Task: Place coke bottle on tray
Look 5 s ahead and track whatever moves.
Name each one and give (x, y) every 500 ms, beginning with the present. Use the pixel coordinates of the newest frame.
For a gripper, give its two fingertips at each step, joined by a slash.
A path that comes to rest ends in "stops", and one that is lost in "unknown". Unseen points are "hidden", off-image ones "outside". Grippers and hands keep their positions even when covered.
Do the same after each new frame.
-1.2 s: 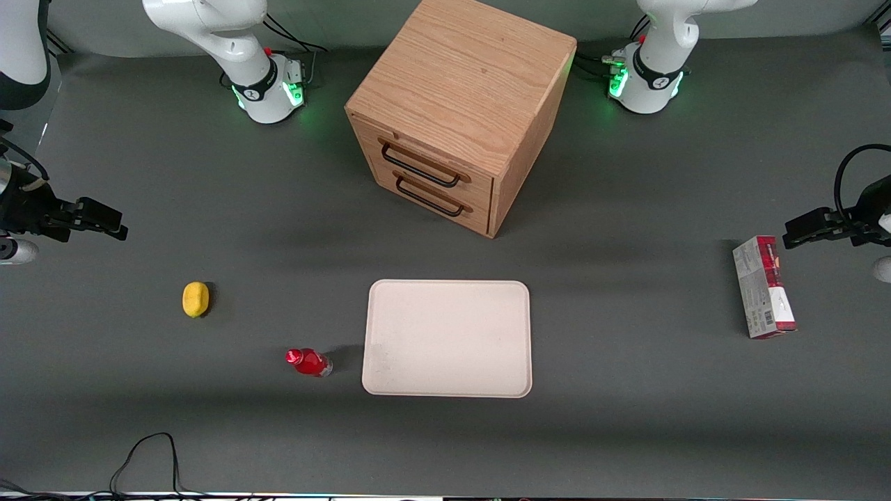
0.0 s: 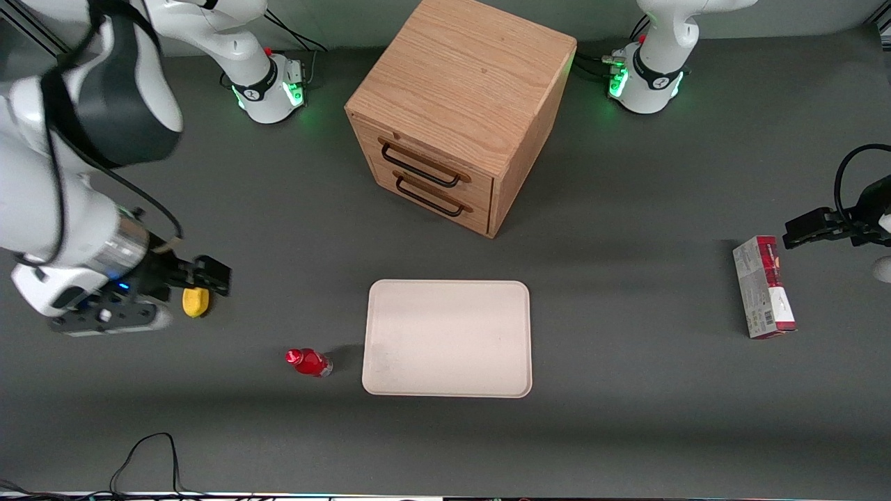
red coke bottle: (309, 362) (309, 362) (309, 362) (309, 362) (309, 362) (309, 362) (309, 362) (304, 364) (261, 320) (265, 293) (321, 284)
gripper: (171, 295)/(226, 291) (214, 320)/(269, 314) (249, 357)/(298, 352) (267, 365)/(312, 360) (274, 361)/(318, 357) (276, 361)/(319, 357) (290, 360)/(309, 359) (287, 363)/(302, 362) (238, 323)/(256, 321) (221, 284)/(240, 281) (302, 267)/(321, 261)

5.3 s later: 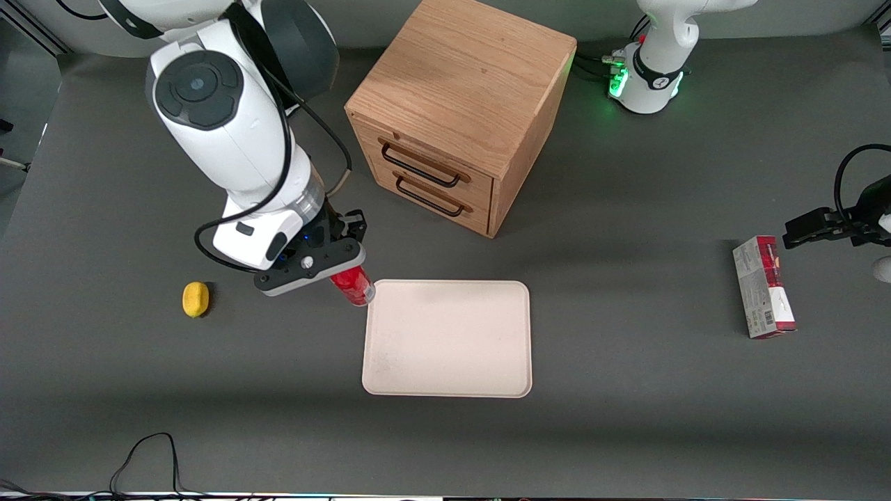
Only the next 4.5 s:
red coke bottle: (349, 280) (364, 309) (378, 337) (384, 349) stops
gripper: (329, 266)/(347, 260) (350, 321)/(367, 315) (366, 343)/(380, 338) (366, 347)/(386, 341) (338, 348)/(383, 333) (269, 278)/(325, 263) (150, 244)/(209, 235) (85, 234)/(142, 228) (67, 237)/(125, 231) (58, 235)/(115, 231)

